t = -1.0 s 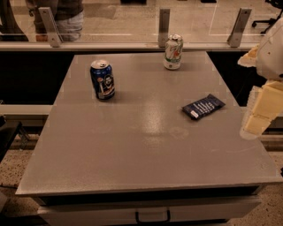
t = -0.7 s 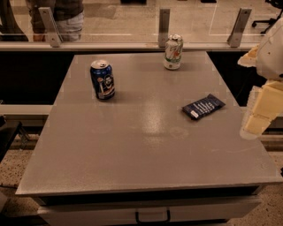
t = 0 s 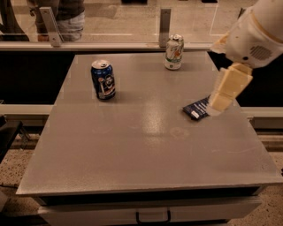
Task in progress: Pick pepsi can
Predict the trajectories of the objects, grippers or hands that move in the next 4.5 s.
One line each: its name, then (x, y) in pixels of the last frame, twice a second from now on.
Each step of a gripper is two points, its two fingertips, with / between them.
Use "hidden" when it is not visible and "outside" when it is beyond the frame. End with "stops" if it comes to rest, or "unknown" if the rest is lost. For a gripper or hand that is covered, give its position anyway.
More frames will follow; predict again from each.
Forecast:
blue pepsi can: (103, 80) (103, 80) (103, 80) (103, 80) (103, 80) (103, 80) (103, 80) (101, 82) (102, 79) (104, 73)
robot gripper: (211, 113)/(212, 49) (182, 100)/(186, 43) (158, 95)/(165, 43) (136, 92)/(146, 44) (115, 89)/(131, 46) (101, 91)/(116, 51) (92, 92)/(106, 56) (91, 87)/(98, 64) (92, 82)/(96, 64) (95, 75)/(99, 58)

